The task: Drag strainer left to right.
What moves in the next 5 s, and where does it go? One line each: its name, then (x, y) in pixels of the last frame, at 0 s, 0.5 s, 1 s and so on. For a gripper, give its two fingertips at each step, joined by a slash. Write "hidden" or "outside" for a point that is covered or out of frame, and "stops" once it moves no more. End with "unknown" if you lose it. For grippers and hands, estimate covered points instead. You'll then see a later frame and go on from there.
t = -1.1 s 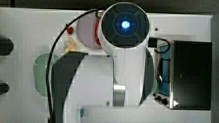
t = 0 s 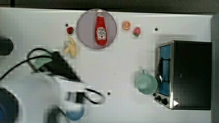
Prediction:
green oval strainer: (50, 75) (50, 75) (50, 75) (50, 75) (50, 75) (52, 74) (57, 72) (66, 72) (77, 70) (89, 70) (99, 71)
gripper: (73, 91)/(58, 71) (37, 96)/(30, 79) (38, 85)/(35, 69) (54, 80)/(54, 65) (58, 78)/(59, 64) (63, 81)/(63, 67) (67, 78)/(68, 64) (77, 79)/(78, 65) (86, 76)/(87, 63) (97, 75)/(98, 61) (109, 78)/(109, 65)

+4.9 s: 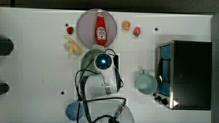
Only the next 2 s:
green oval strainer: (97, 71) (107, 71) (116, 71) (118, 72) (118, 72)
gripper: (106, 78)/(106, 64) (116, 76)/(115, 63) (125, 78)/(125, 64) (128, 78)/(127, 64) (125, 76)/(119, 61)

